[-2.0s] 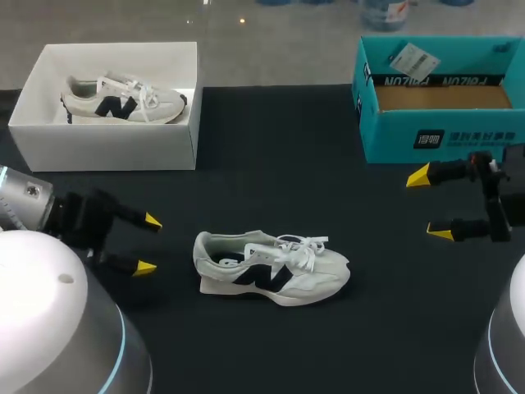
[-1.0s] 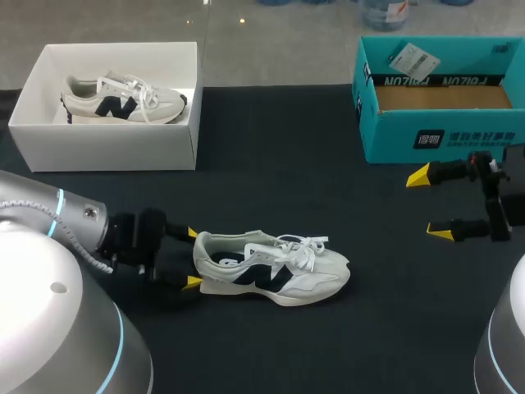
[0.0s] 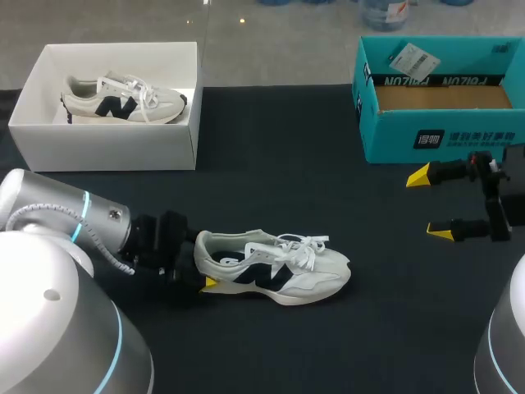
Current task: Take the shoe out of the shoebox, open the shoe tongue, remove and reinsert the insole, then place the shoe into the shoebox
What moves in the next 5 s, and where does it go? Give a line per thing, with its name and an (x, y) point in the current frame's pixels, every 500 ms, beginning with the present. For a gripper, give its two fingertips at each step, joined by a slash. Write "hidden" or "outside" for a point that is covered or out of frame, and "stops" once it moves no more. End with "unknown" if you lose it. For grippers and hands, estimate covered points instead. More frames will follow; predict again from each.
robot's right gripper: (409, 185)/(427, 226) (409, 185)/(427, 226) (390, 179)/(416, 219) (326, 157)/(363, 190) (287, 166)/(330, 192) (276, 172)/(323, 193) (260, 193)/(307, 205) (247, 208)/(292, 216) (242, 210)/(287, 215) (232, 234)/(277, 234) (233, 249)/(278, 245)

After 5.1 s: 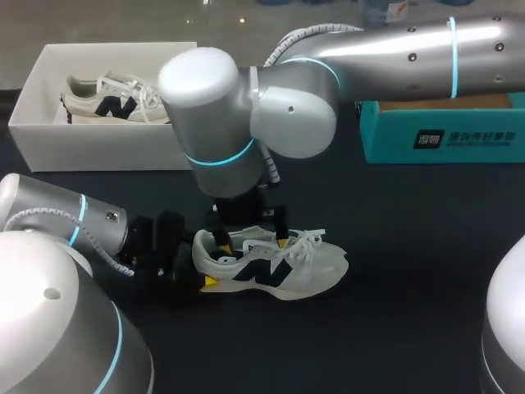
robot's right gripper: (233, 251)/(277, 246) (240, 258)/(282, 249) (243, 259)/(284, 249) (257, 256)/(298, 245) (268, 246)/(289, 241) (284, 236)/(285, 236) (323, 240)/(324, 240) (335, 256)/(336, 256) (328, 254)/(351, 258) (292, 223)/(337, 228) (252, 197)/(298, 193)

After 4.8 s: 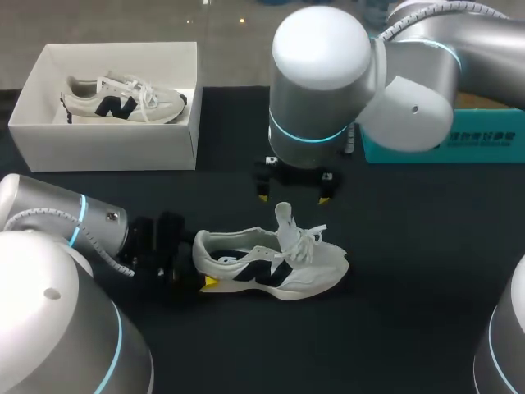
robot's right gripper: (270, 198)/(317, 200) (234, 208)/(277, 194) (238, 211)/(271, 189) (250, 203)/(259, 184) (248, 193)/(249, 193) (240, 222)/(240, 222) (240, 250)/(240, 250) (257, 255)/(257, 255) (255, 265)/(255, 265) (257, 265)/(260, 251) (257, 271)/(261, 259)

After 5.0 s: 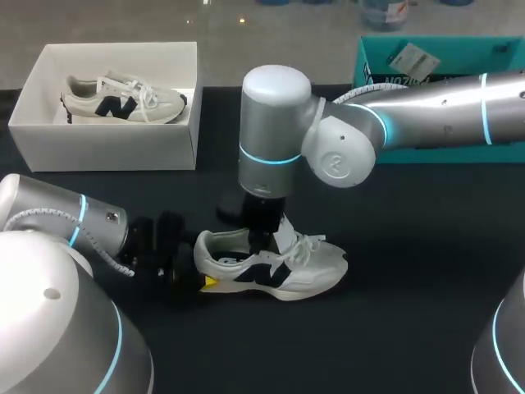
black insole with white logo: (272, 267) (271, 268) (270, 268) (268, 263) (270, 256) (263, 245) (251, 233) (247, 235) (250, 241) (250, 241) (240, 231)
robot's right gripper: (257, 271)/(261, 259) (252, 272)/(255, 264) (253, 269)/(253, 268) (249, 252)/(249, 251) (260, 244)/(260, 244) (252, 228)/(252, 227) (237, 211)/(237, 210) (232, 215)/(232, 214) (235, 231)/(235, 218) (240, 235)/(241, 228) (229, 219)/(229, 218)

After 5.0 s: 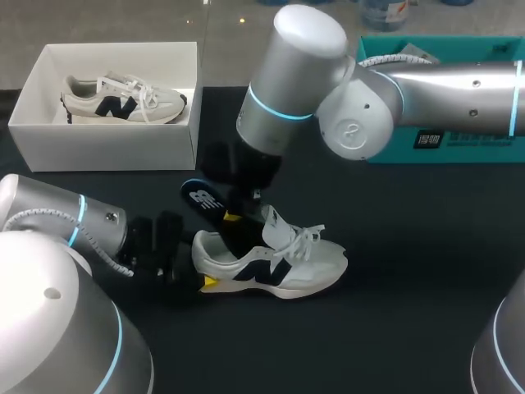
black insole with white logo: (240, 231) (233, 232) (230, 221) (226, 210) (226, 190) (229, 162) (240, 138) (282, 133) (299, 146) (316, 158) (328, 166)
robot's right gripper: (229, 219)/(229, 218) (221, 226)/(220, 217) (228, 226)/(228, 224) (218, 202)/(218, 201) (224, 170)/(224, 169) (232, 170)/(232, 169) (239, 134)/(239, 133) (287, 126)/(287, 126) (316, 135)/(316, 134) (326, 153)/(326, 152) (332, 157)/(332, 156)

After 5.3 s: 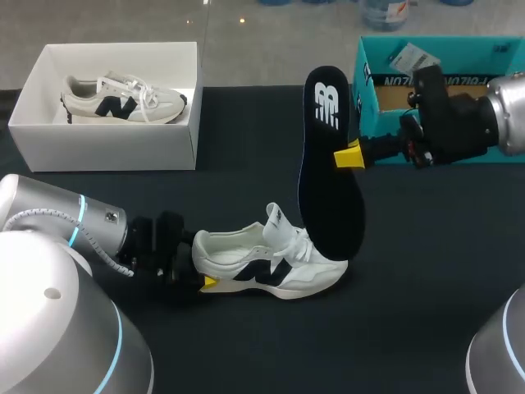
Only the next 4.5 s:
robot's left gripper: (213, 252)/(216, 283) (213, 252)/(216, 283) (213, 252)/(216, 283) (212, 251)/(214, 286) (207, 249)/(207, 283) (207, 249)/(206, 284) (206, 243)/(204, 278) (206, 239)/(204, 275) (206, 236)/(202, 273) (203, 233)/(201, 270)

